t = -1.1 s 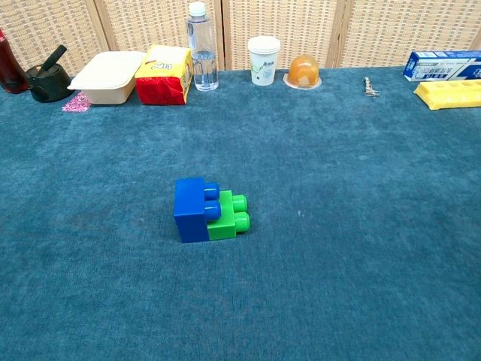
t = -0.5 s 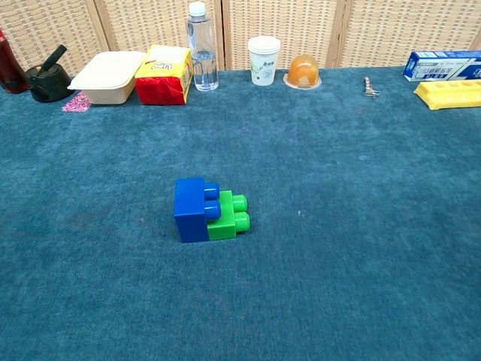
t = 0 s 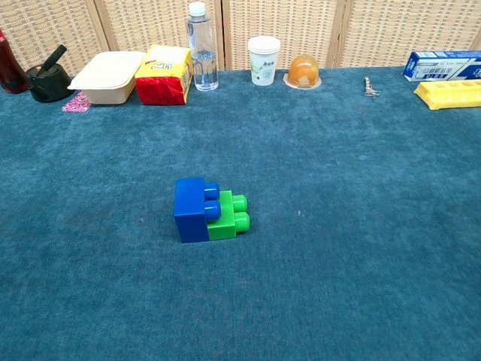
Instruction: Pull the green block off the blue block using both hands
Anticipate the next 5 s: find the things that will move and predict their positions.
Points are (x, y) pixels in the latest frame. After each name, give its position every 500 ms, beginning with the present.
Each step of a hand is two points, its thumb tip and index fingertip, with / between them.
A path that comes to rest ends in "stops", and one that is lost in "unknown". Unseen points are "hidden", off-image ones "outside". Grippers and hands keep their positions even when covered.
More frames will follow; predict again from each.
blue toy block: (195, 209) (195, 209) (195, 209) (195, 209) (196, 203) (209, 175) (242, 139) (295, 108) (335, 101) (355, 103) (369, 107)
green toy block: (226, 215) (226, 215) (226, 215) (226, 215) (228, 209) (239, 185) (276, 151) (332, 117) (379, 107) (399, 114) (408, 125)
left hand: outside (81, 208)/(105, 147) (174, 218)/(191, 168) (191, 229)/(205, 182) (192, 218)/(199, 175) (203, 188)/(212, 146) (235, 144)/(245, 107) (289, 104)/(289, 77) (334, 91)/(326, 74) (357, 90)/(344, 78) (379, 94)/(358, 82)
right hand: outside outside outside outside outside outside outside (464, 162)/(452, 107) (429, 143)/(420, 87) (413, 142)/(403, 90) (407, 147)/(404, 104)

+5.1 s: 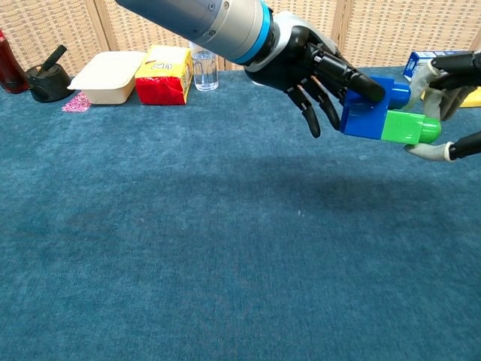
blue toy block: (371, 108) (370, 100) (371, 95) (363, 93) (335, 92) (303, 97) (274, 113) (235, 146) (202, 176) (191, 186) (189, 186)
green toy block: (410, 128) (408, 120) (409, 116) (414, 114) (424, 136) (422, 179) (430, 210) (439, 218) stops
left hand: (383, 95)/(361, 83) (384, 90)/(360, 78) (386, 85)/(360, 75) (376, 82)/(352, 72) (346, 82)/(329, 68) (314, 89)/(303, 70) (282, 111)/(280, 83) (238, 154)/(246, 116) (211, 174)/(225, 129) (154, 156)/(172, 95) (101, 137)/(123, 65)
right hand: (406, 148)/(405, 107) (404, 141)/(409, 104) (405, 136)/(410, 100) (416, 134)/(424, 101) (433, 153)/(439, 123) (441, 188)/(429, 151) (456, 180)/(432, 132) (467, 155)/(443, 102) (472, 147)/(449, 93) outside outside

